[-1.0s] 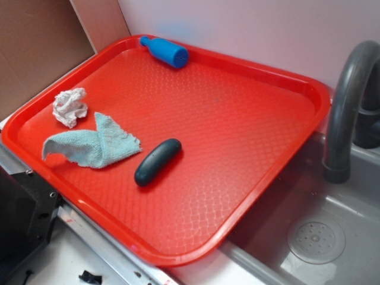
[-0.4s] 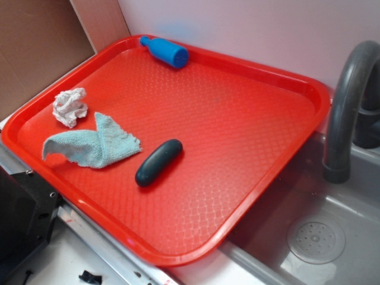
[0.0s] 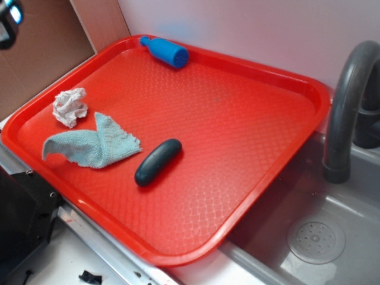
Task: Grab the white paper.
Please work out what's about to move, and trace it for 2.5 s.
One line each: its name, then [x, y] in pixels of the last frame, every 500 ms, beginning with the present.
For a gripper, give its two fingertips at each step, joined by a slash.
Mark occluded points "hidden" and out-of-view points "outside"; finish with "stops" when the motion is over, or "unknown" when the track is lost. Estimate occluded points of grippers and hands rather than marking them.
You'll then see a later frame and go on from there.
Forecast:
robot's right gripper: [21, 20]/[19, 37] [64, 62]/[43, 83] [70, 90]/[54, 111] [78, 103]/[66, 122] [82, 112]/[77, 123] [71, 101]/[70, 109]

